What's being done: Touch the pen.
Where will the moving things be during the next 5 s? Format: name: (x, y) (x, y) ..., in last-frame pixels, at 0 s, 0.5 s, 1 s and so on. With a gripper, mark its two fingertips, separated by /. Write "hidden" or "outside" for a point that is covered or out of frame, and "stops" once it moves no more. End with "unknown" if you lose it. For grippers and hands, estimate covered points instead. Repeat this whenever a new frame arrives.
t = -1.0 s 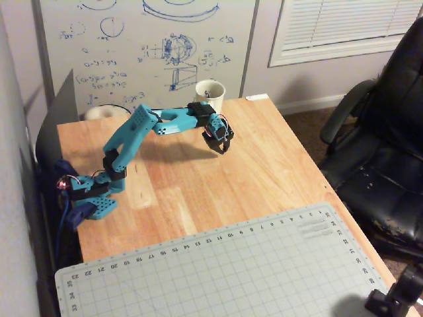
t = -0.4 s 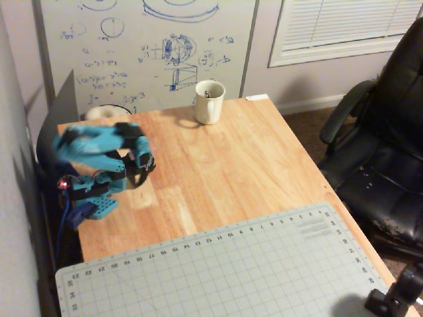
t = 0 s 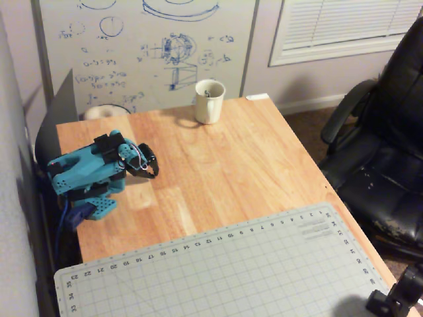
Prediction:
robot gripper: (156, 177)/(153, 178) (157, 177)/(154, 178) (155, 178)/(153, 179) (160, 154)/(158, 154) (177, 121)/(175, 122) (188, 99)/(185, 100) (197, 88)/(194, 89) (206, 89)/(204, 91) (210, 91)/(208, 93) (210, 91)/(208, 93) (213, 94)/(211, 96)

